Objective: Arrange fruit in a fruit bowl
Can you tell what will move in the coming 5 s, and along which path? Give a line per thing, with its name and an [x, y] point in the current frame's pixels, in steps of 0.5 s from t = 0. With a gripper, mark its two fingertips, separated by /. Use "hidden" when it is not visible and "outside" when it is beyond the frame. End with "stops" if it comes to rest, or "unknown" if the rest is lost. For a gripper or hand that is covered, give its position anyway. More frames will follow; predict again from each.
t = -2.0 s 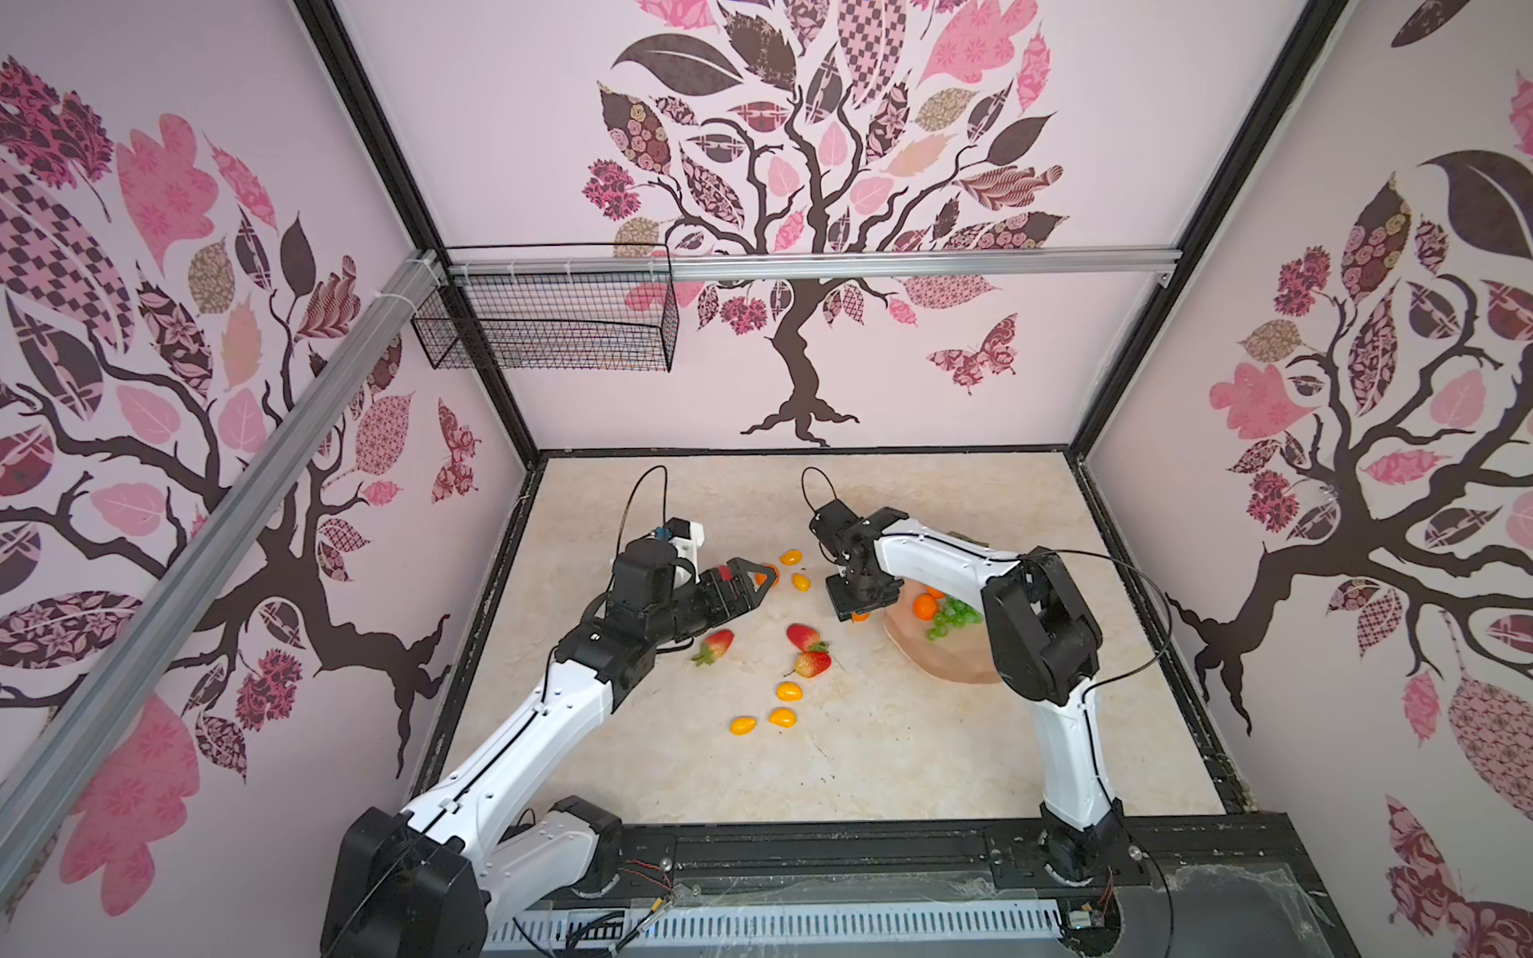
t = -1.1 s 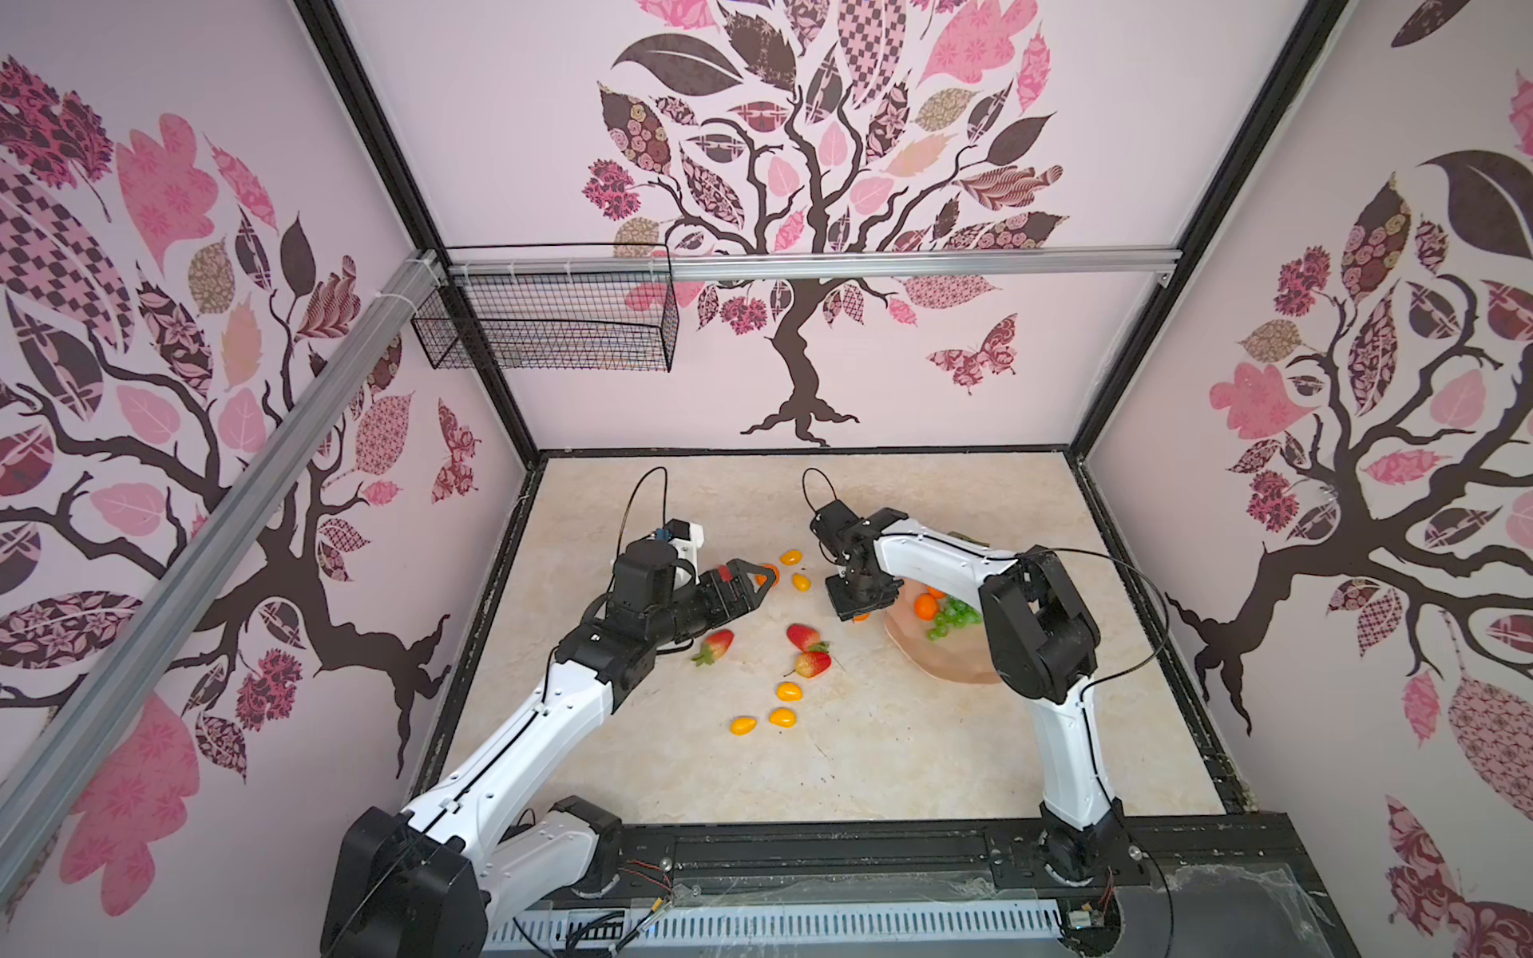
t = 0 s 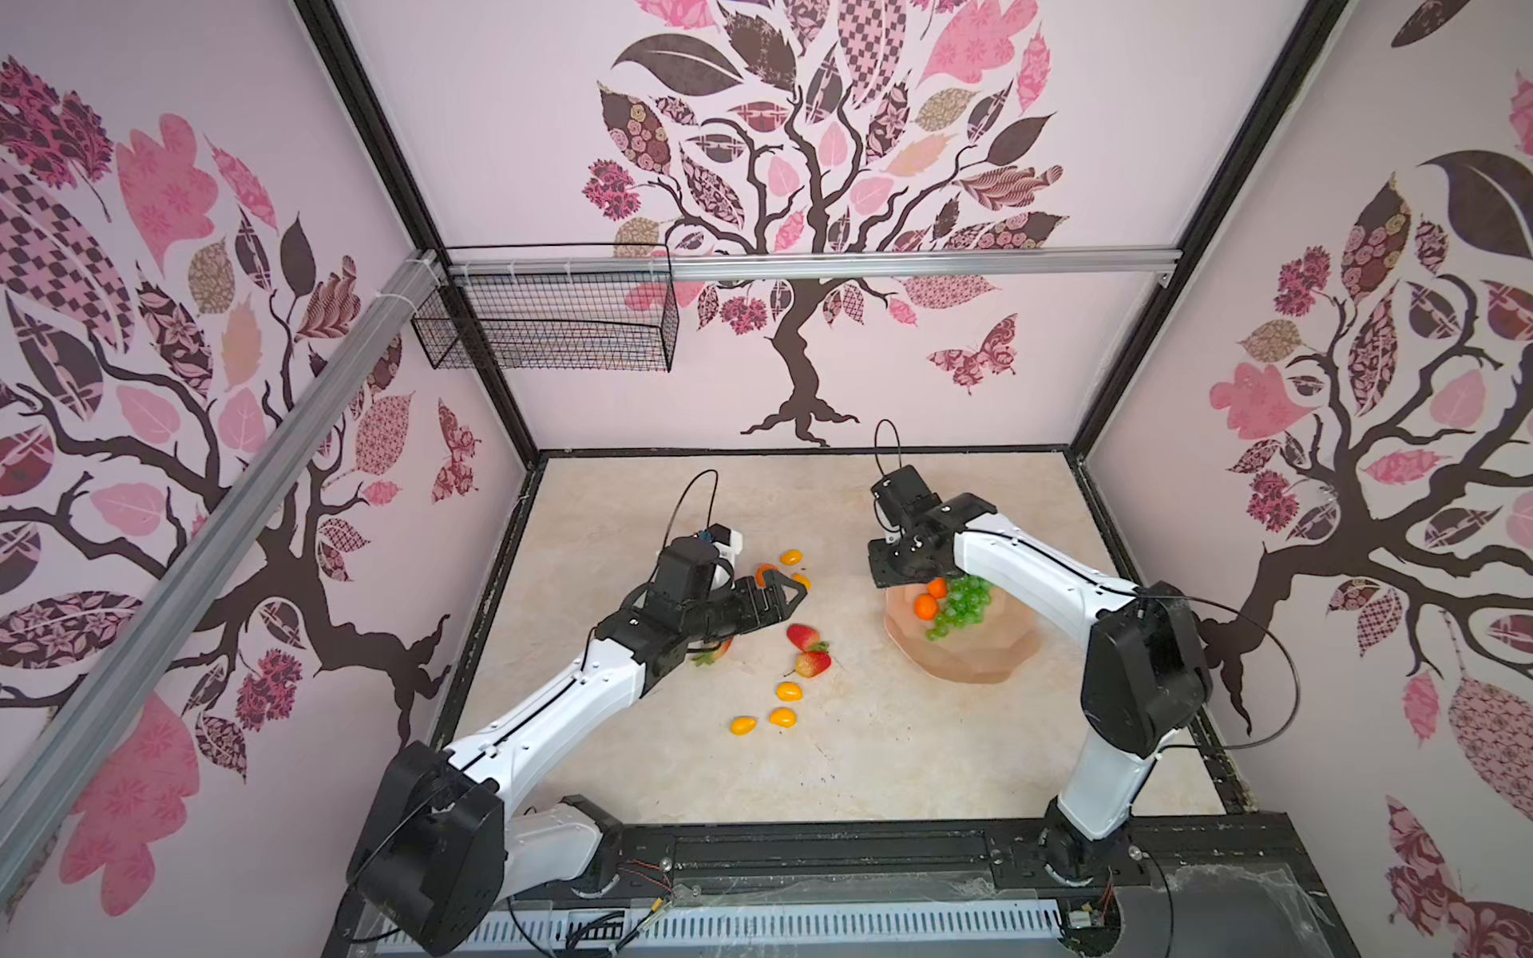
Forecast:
robot's left gripper: [761, 608]/[805, 590] [802, 595]/[847, 582] [818, 594]/[864, 582] [819, 595]/[865, 583] [817, 595]/[863, 584] [798, 581]/[845, 569] [741, 581]/[787, 564] [699, 584]/[740, 560] [667, 584]/[703, 553] [660, 582]/[695, 550] [654, 581]/[685, 546]
robot's right gripper: [876, 573]/[899, 570] [912, 578]/[936, 578] [907, 584]/[931, 584] [903, 586]/[928, 585] [900, 585]/[930, 585] [900, 568]/[932, 570] [846, 562]/[877, 561] [807, 565]/[838, 561] [772, 561]/[801, 555] [757, 568]/[785, 561] [758, 573]/[784, 567]

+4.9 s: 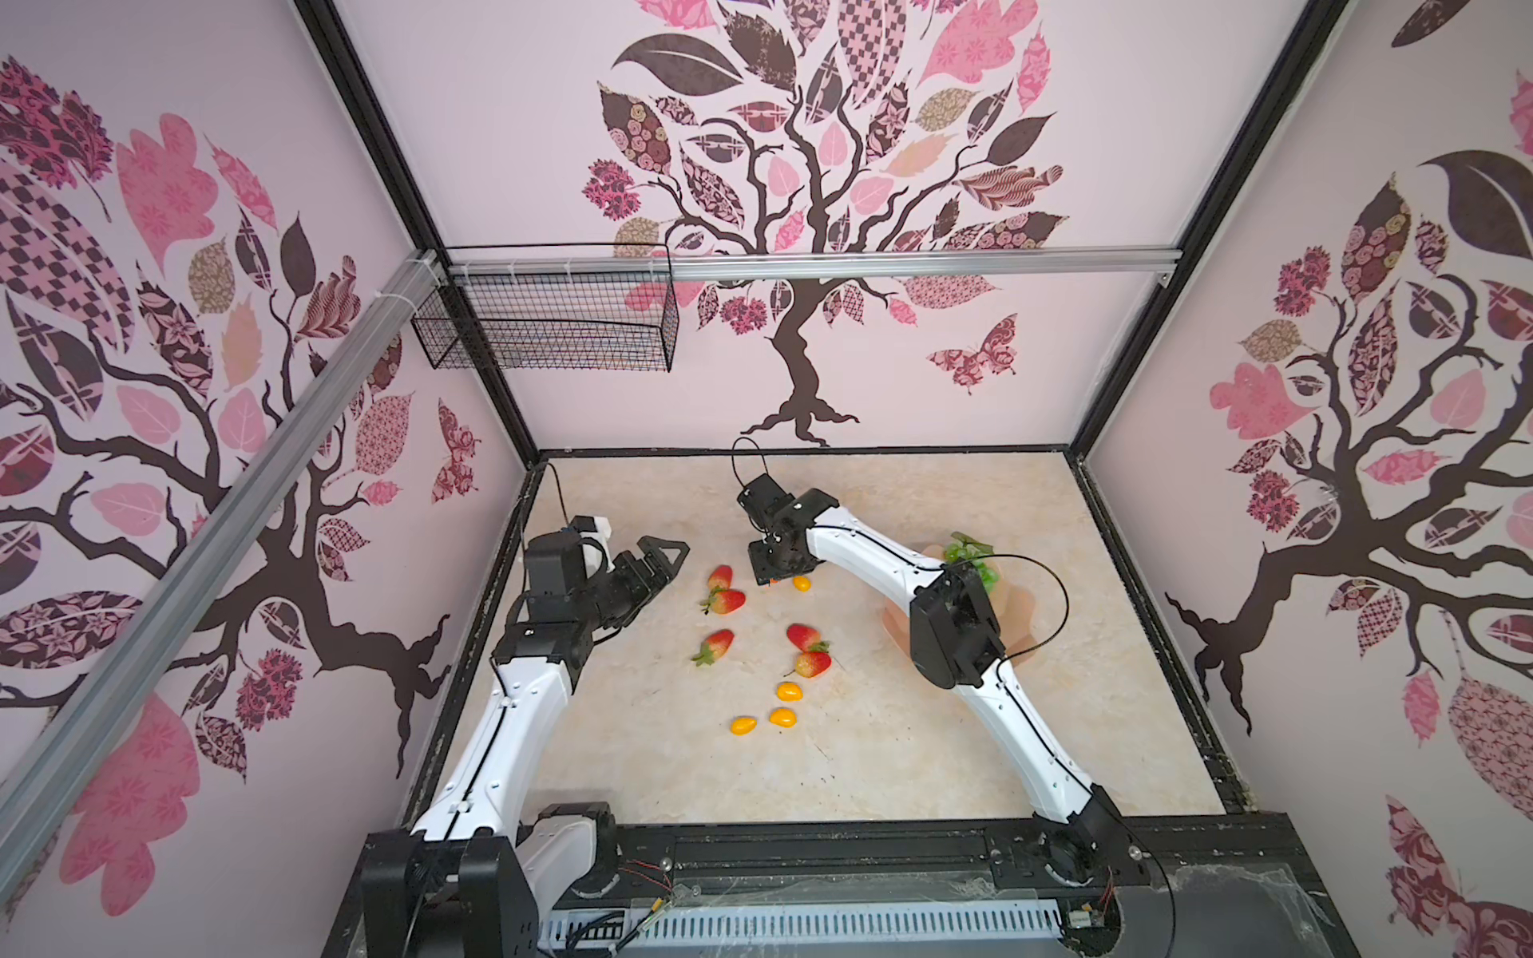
robot's left gripper: [655, 581]/[687, 547] [656, 580]/[686, 545] [656, 581]/[686, 547] [668, 597]/[698, 564] [694, 603]/[728, 574] [744, 622]/[785, 604] [799, 624]/[847, 615] [816, 629]/[864, 623] [819, 624]/[868, 618] [819, 624]/[868, 618] [797, 608]/[850, 605]
robot's right gripper: [759, 574]/[786, 567] [756, 576]/[781, 569] [758, 575]/[780, 570] [762, 580]/[785, 574] [786, 566]/[810, 560] [853, 577]/[878, 575] [897, 602]/[923, 602] [900, 612]/[926, 613] [903, 624]/[929, 624] [904, 624]/[935, 623] [900, 605]/[934, 605]

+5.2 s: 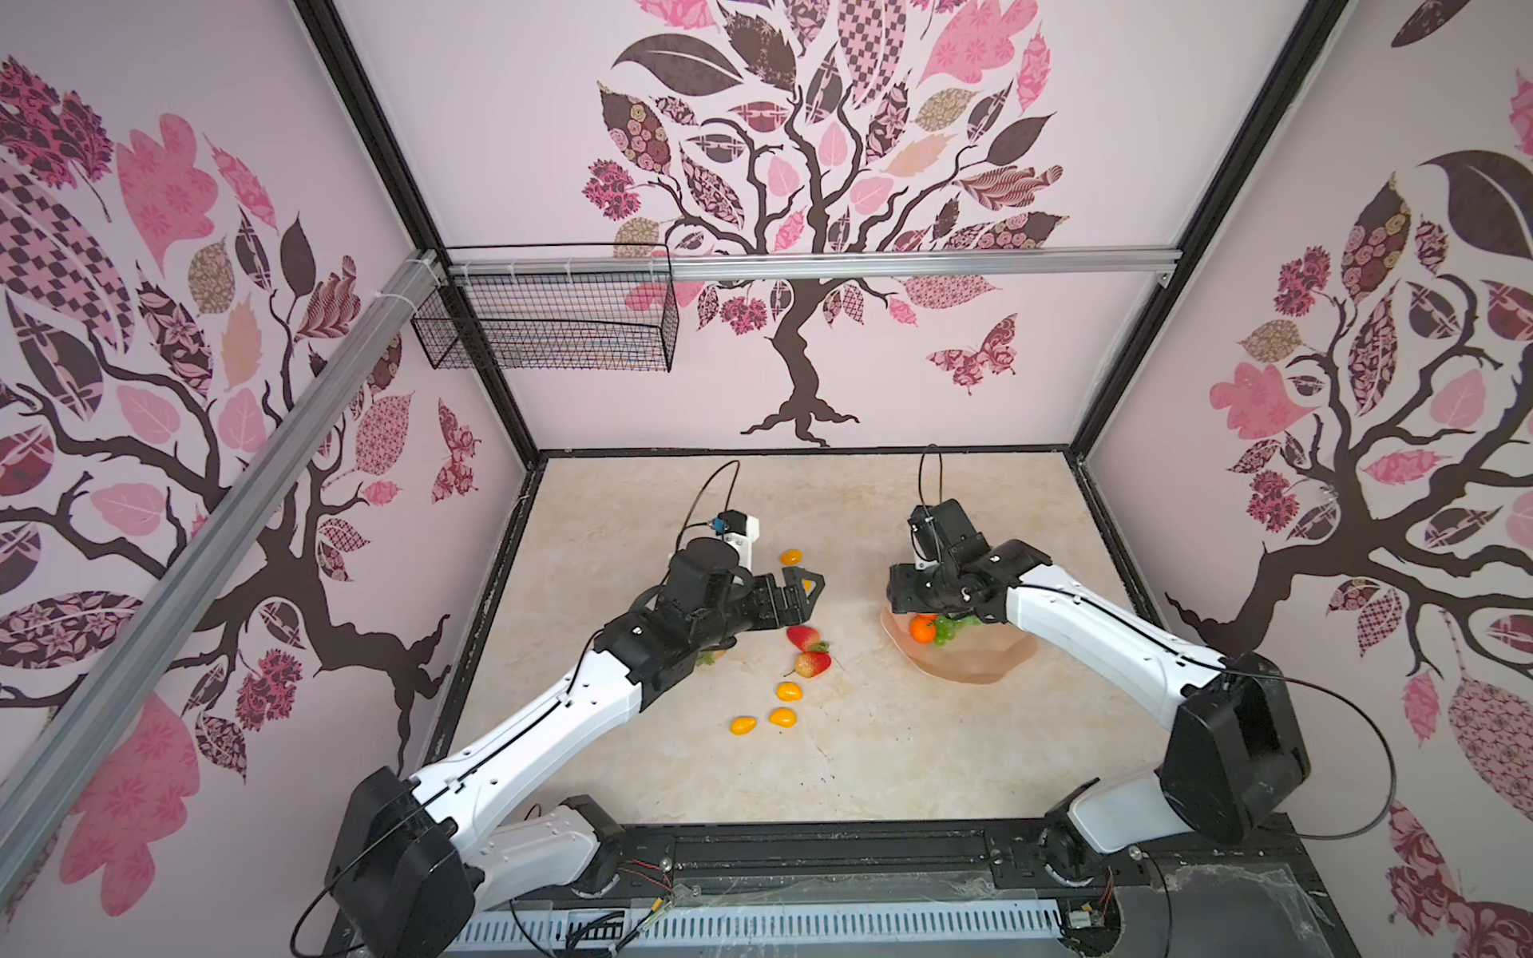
robot's left gripper: [771, 589]/[822, 582] [718, 612]/[767, 598] [675, 626]/[714, 599] [663, 635]/[693, 601] stops
robot's right gripper: [887, 594]/[919, 593] [819, 633]/[846, 618] [790, 650]/[808, 630] [783, 663]/[795, 646] [789, 674]/[799, 657] stops

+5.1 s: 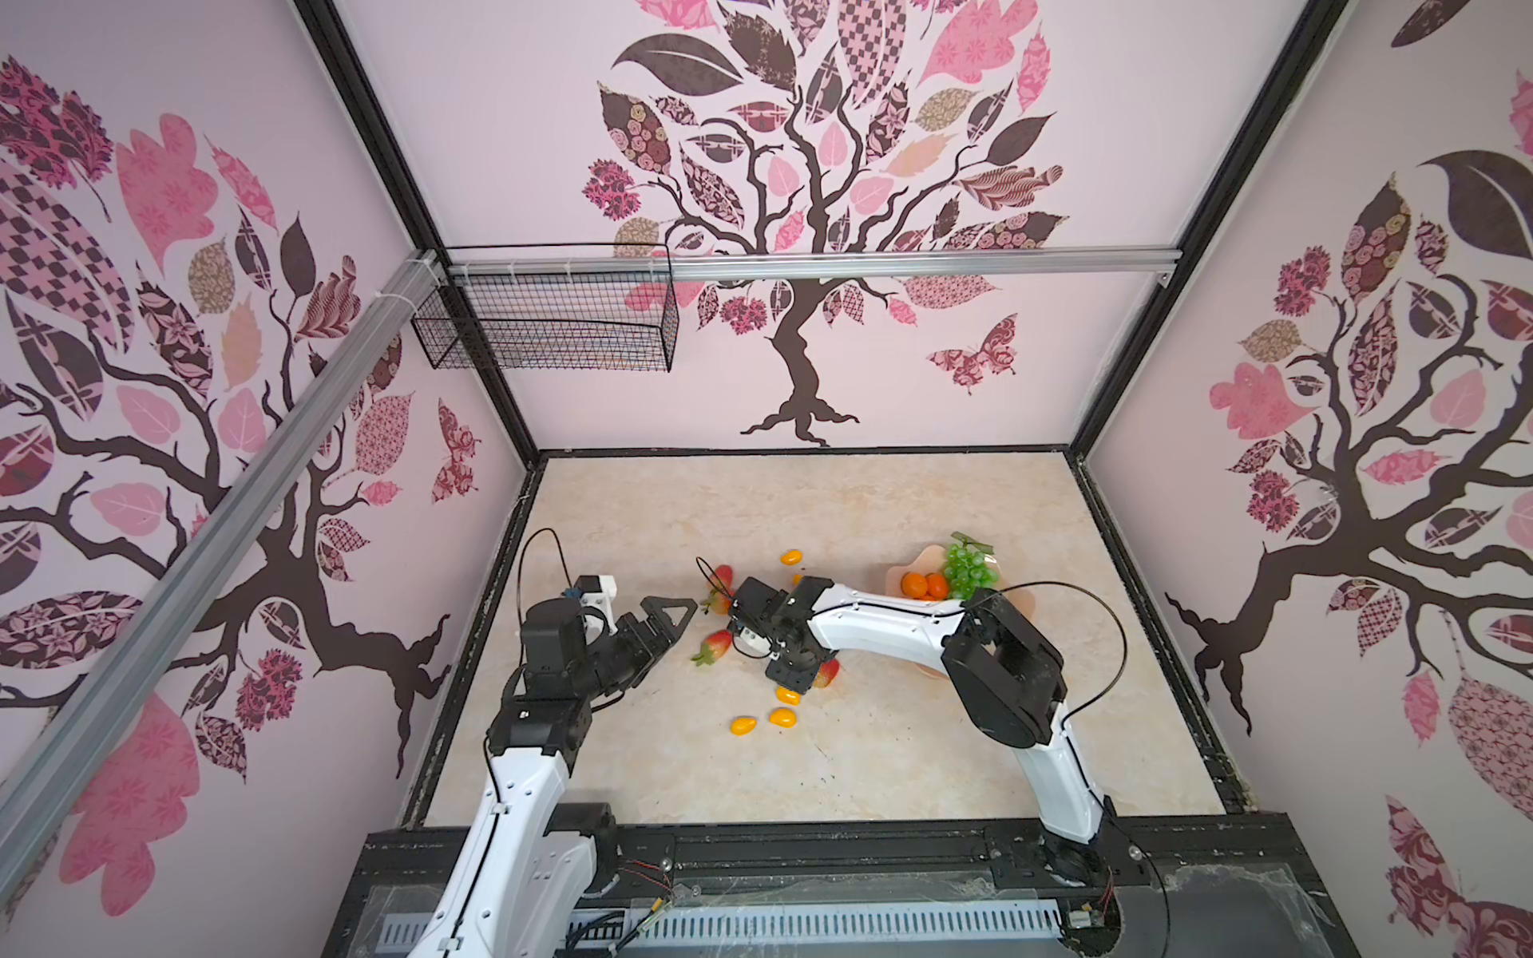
robot's left gripper: [667, 639]/[695, 605] [667, 642]/[696, 609] [668, 643]/[697, 610] [669, 644]/[698, 611] [681, 657]/[715, 630] [684, 672]/[724, 649] [704, 689]/[749, 674] [696, 667]/[732, 638] [694, 662]/[726, 630] stops
robot's right gripper: [796, 676]/[803, 660] [792, 688]/[808, 655] [794, 690]/[811, 654] [803, 681]/[818, 645] [806, 665]/[821, 636] [796, 654]/[815, 625] [805, 677]/[821, 642] [807, 684]/[809, 650] [804, 689]/[804, 660] stops

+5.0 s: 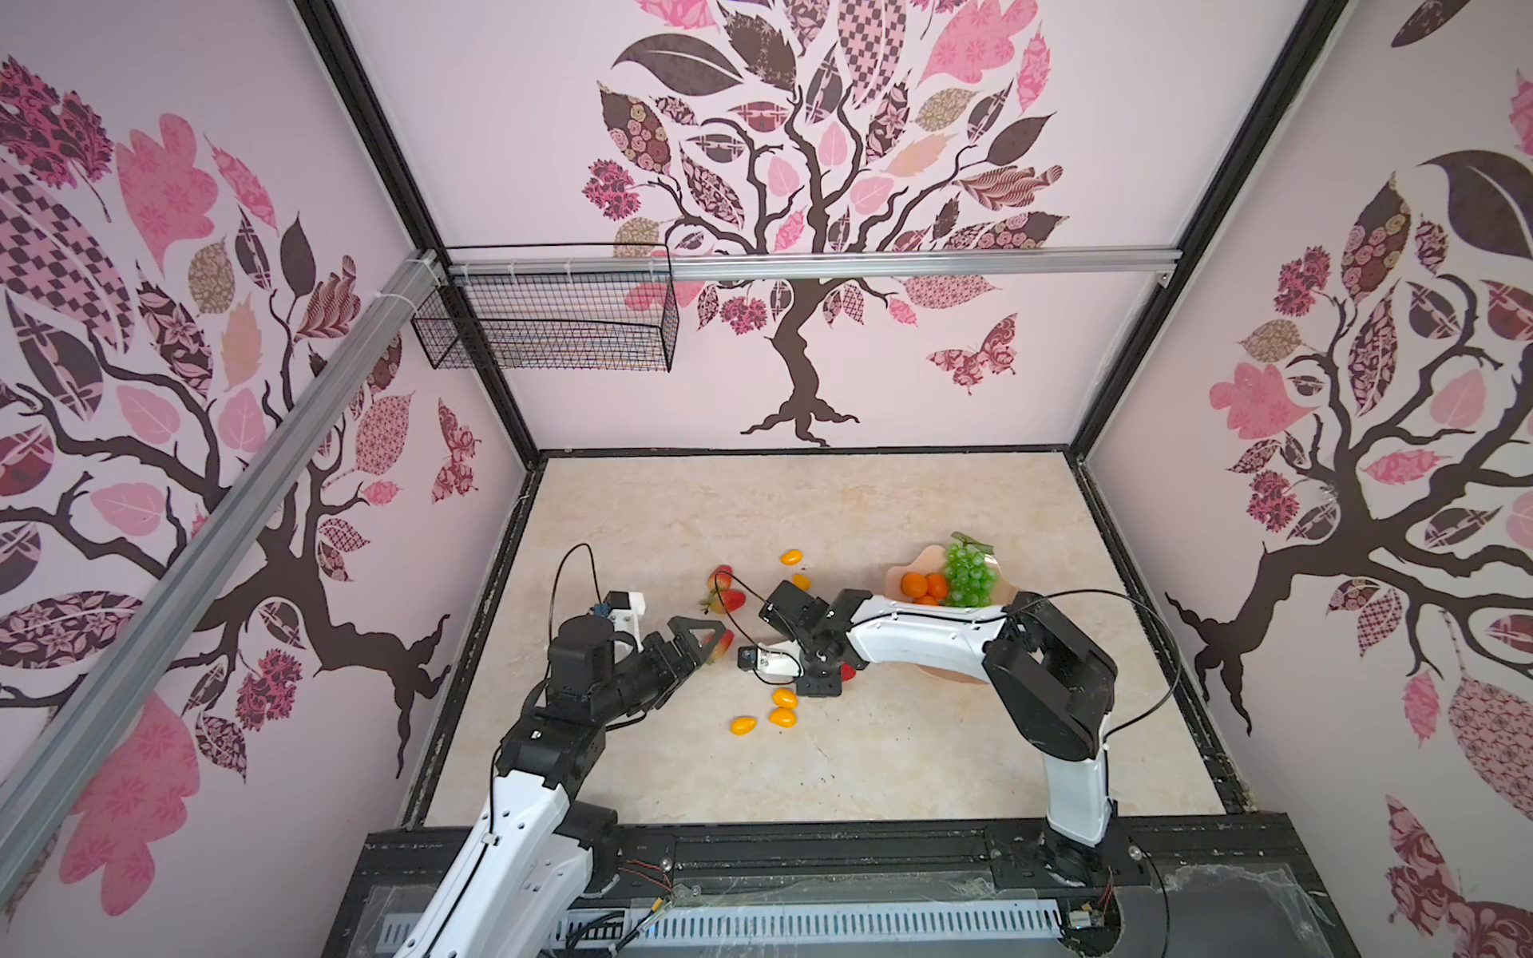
red and yellow strawberry: [838, 671] [838, 673] hidden hidden hidden hidden hidden hidden hidden hidden [963, 642]
robot's left gripper: [693, 661]/[724, 628] [692, 663]/[724, 632] [715, 644]/[758, 625] [786, 633]/[835, 627] [835, 618]/[884, 614] [830, 606]/[876, 597] [825, 602]/[870, 591] [824, 600]/[868, 588] [815, 592]/[859, 580] [742, 586]/[786, 566] [674, 616]/[710, 582]
robot's right gripper: [806, 678]/[806, 670] [804, 664]/[804, 663] [825, 601]/[826, 600] [914, 581]/[915, 580] [959, 621]/[960, 620] [981, 622]/[981, 621] [978, 613]/[978, 612] [969, 625]/[970, 609] [948, 627]/[956, 594] [891, 564]/[929, 547] [848, 576]/[876, 580]

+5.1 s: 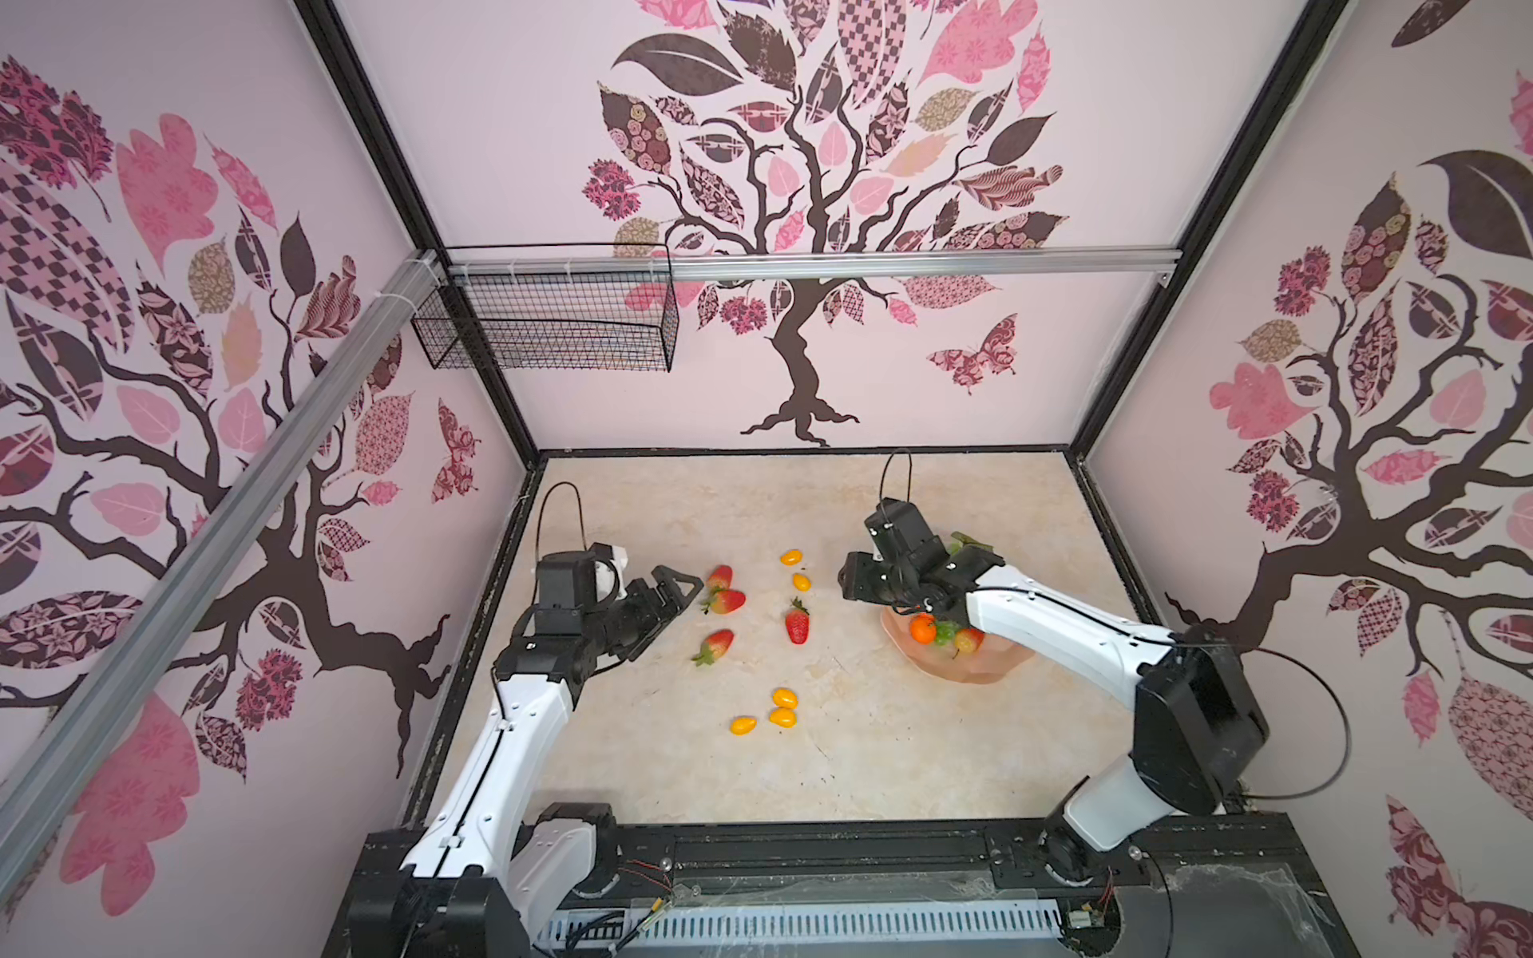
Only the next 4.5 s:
robot's left gripper: [666, 619]/[701, 584] [657, 623]/[683, 582] [658, 621]/[683, 580] [657, 620]/[683, 580] [657, 620]/[682, 580] [658, 620]/[683, 580] [659, 620]/[683, 580] [692, 619]/[720, 585] [767, 609]/[803, 585] [831, 616]/[871, 599]
robot's right gripper: [837, 577]/[866, 582] [797, 592]/[824, 596] [789, 595]/[812, 598] [789, 602]/[809, 605] [783, 604]/[800, 606] [785, 604]/[793, 606] [788, 606]/[789, 606] [804, 569]/[805, 569] [904, 539]/[905, 539] [937, 550]/[937, 550]

